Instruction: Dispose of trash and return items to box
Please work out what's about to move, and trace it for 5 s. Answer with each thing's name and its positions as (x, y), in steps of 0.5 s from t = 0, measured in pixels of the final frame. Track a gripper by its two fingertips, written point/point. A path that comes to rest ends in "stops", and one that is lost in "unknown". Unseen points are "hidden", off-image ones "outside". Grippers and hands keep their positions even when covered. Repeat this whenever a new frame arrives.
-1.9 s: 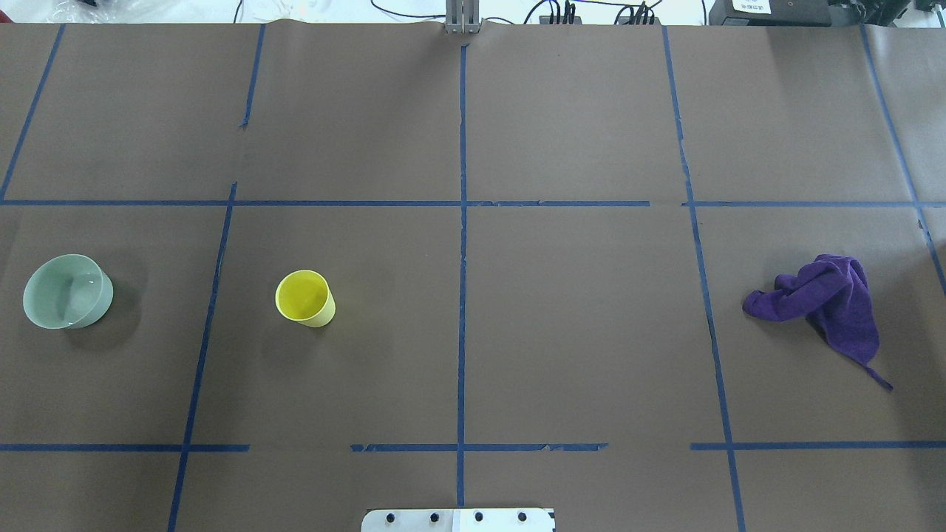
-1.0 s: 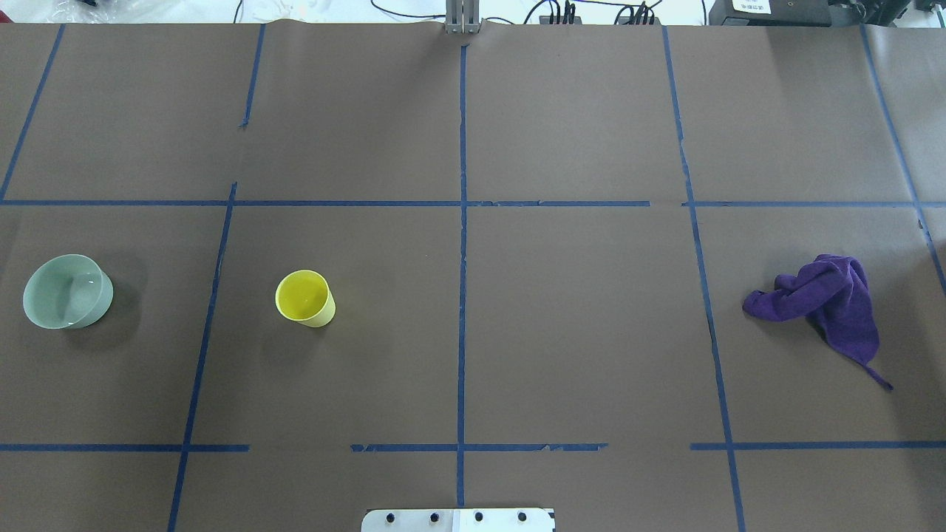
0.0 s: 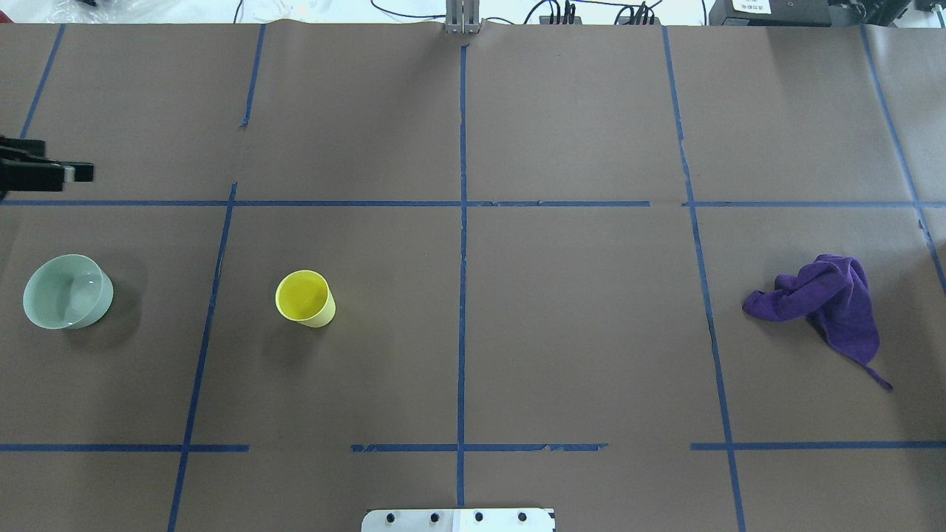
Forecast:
yellow cup: (305, 299) (305, 299) (305, 299) (305, 299) (311, 297) (279, 255) (146, 178) (25, 120) hidden hidden hidden
left gripper: (93, 173)/(65, 174) (208, 228)/(186, 230) (315, 279)/(297, 282) (323, 290)/(303, 293) (321, 294)/(312, 295) (285, 255)/(277, 257) (141, 173)/(134, 175) (10, 108)/(3, 111) outside outside outside

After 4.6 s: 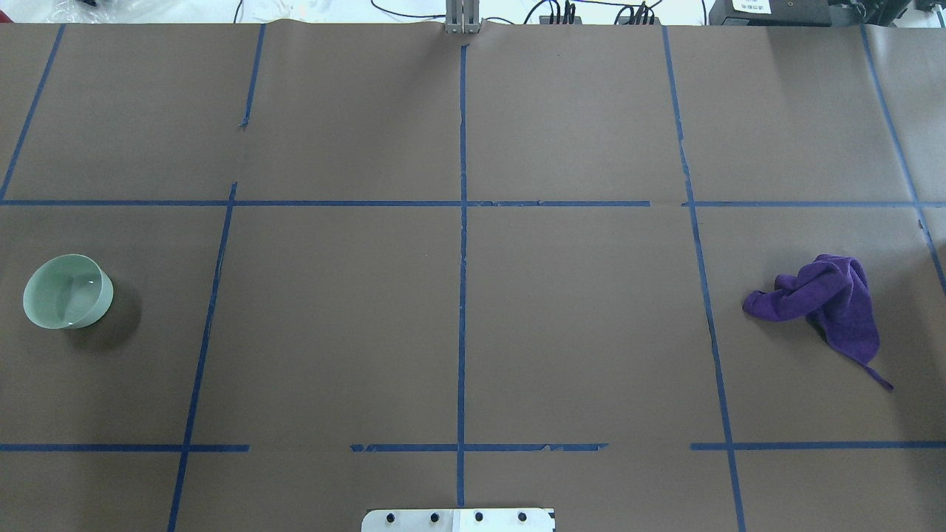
right gripper: outside outside outside outside outside outside outside (902, 265)/(925, 263) (848, 272)/(872, 270) (813, 279)/(835, 278) (813, 281)/(824, 282)

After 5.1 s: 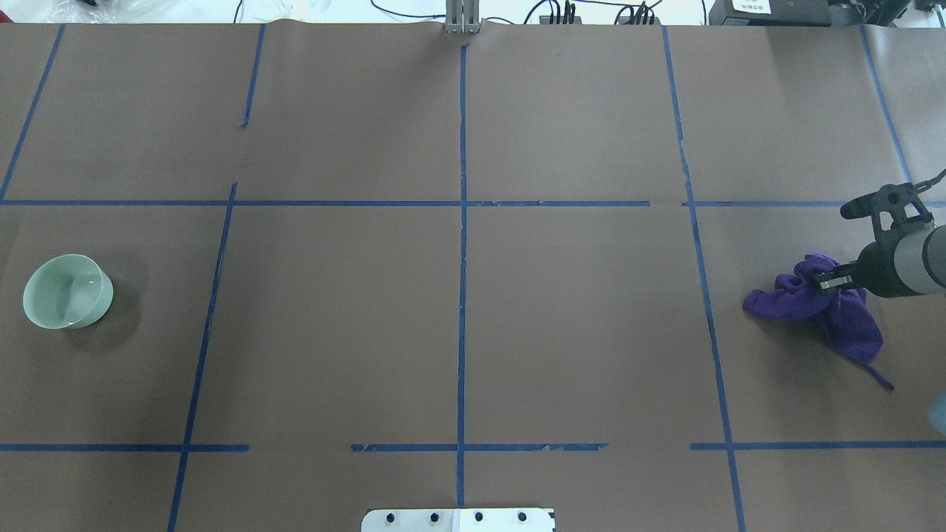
purple cloth: (825, 307) (879, 269) hidden hidden hidden hidden hidden hidden hidden hidden hidden
pale green bowl: (68, 291) (68, 291) (68, 291) (68, 291) (68, 291) (68, 291) (68, 291) (70, 292) (75, 296) (86, 304) (51, 305)
left gripper: outside outside outside outside outside outside outside (62, 260)/(41, 269) (73, 279)/(52, 288) (76, 288)/(63, 294) (34, 281)/(26, 286)
right gripper: (814, 281)/(823, 282) (896, 239)/(905, 242) outside outside outside outside outside outside outside outside outside

